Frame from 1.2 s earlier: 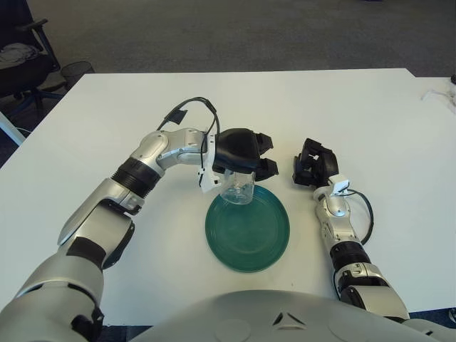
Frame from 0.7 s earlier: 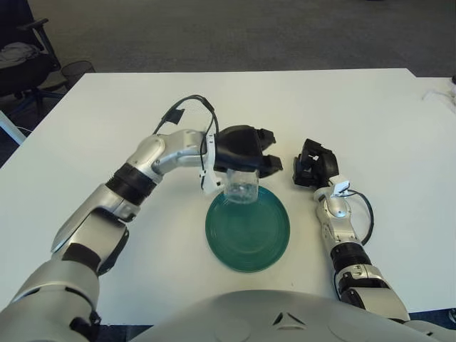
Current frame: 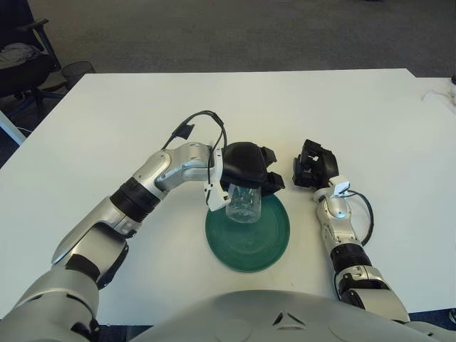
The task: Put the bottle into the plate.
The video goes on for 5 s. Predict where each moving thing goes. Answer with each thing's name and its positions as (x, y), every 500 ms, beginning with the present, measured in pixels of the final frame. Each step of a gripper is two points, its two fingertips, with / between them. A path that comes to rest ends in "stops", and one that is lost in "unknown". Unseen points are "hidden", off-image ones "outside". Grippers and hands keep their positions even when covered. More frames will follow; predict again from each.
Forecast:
clear plastic bottle with blue cap: (245, 187) (245, 192) (245, 195) (247, 201) (250, 203) (256, 206) (261, 209) (264, 211) stops
left gripper: (247, 188)/(265, 192) (247, 192)/(265, 197) (247, 195)/(264, 200) (247, 199)/(269, 205) (243, 203)/(276, 202) (240, 205)/(299, 194) (241, 205)/(306, 189) (243, 205)/(309, 185) (239, 194)/(303, 169) (232, 176)/(291, 143) (229, 158)/(283, 113)

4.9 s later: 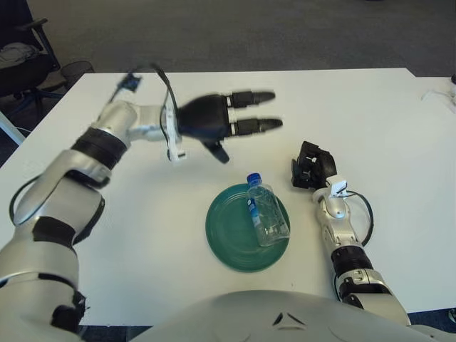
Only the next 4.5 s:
left gripper: (227, 162)/(282, 123) (231, 130)/(269, 81) (222, 78)/(226, 51) (206, 126)/(202, 108) (209, 148)/(205, 131) (208, 155)/(205, 138) (203, 152)/(203, 138) (204, 152)/(204, 138) (203, 149)/(204, 136) (203, 148)/(204, 135)

